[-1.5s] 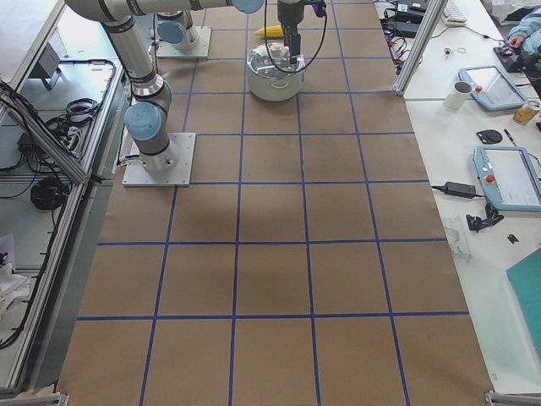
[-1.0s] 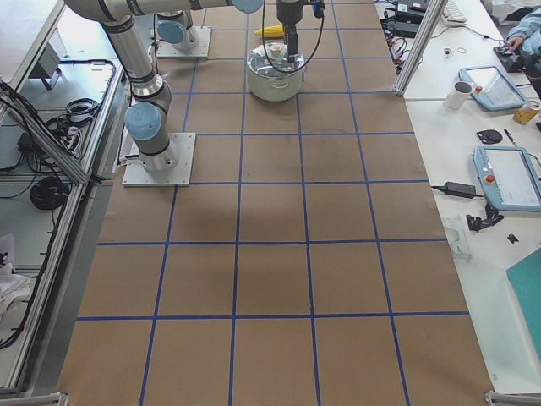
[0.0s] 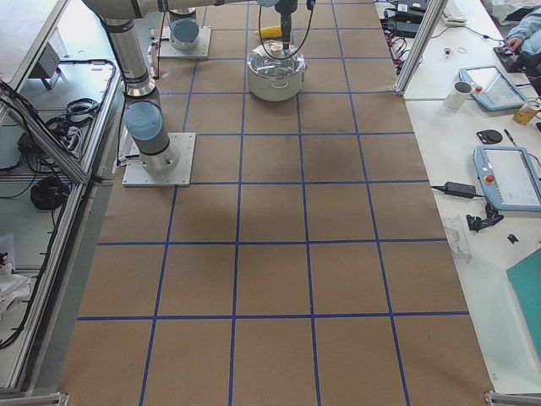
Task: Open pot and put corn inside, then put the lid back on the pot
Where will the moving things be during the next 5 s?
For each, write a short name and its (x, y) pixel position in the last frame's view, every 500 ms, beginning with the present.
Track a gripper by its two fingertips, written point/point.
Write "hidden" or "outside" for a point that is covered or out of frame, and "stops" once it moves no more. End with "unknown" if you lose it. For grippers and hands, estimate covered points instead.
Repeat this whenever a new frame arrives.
glass pot lid: (276, 58) (276, 58) (276, 58) (276, 58) (278, 59) (287, 62) (296, 64) (298, 75) (298, 89) stops
yellow corn cob: (271, 31) (271, 31) (271, 31) (271, 31) (271, 30) (271, 25) (271, 19) hidden hidden hidden (274, 53)
black robot gripper: (286, 49)/(286, 45) (282, 52)/(282, 47) (278, 54)/(278, 49) (276, 55)/(276, 50) (278, 56)/(278, 52) (287, 58)/(288, 55) (297, 61)/(298, 57) (300, 71)/(302, 67) (300, 86)/(303, 81) stops

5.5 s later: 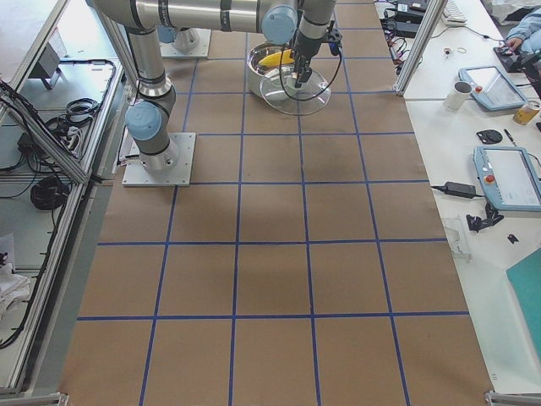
glass pot lid: (295, 90) (294, 89) (293, 82) (289, 63) (285, 58) (281, 55) (277, 52) (276, 54) (276, 56) stops
black robot gripper: (298, 86)/(300, 82) (297, 85)/(300, 81) (295, 78)/(297, 74) (289, 59)/(291, 56) (285, 54)/(286, 50) (281, 52)/(282, 48) (277, 49)/(278, 45) (276, 51)/(277, 47) stops

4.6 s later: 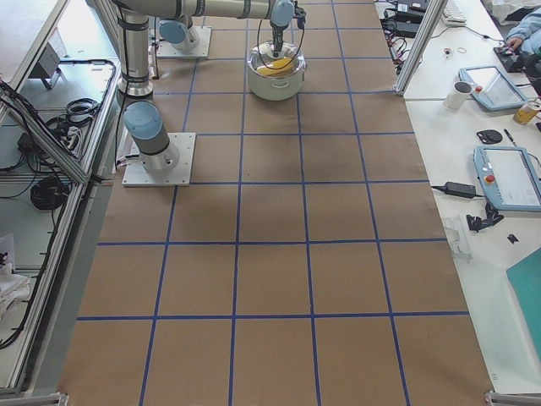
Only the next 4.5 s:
black robot gripper: (276, 56)/(276, 52) (280, 54)/(280, 49) (283, 52)/(283, 47) (283, 51)/(282, 45) (281, 51)/(279, 44) (281, 54)/(279, 47) (284, 59)/(282, 51) (287, 64)/(285, 55) (286, 61)/(284, 54) (285, 60)/(283, 52)

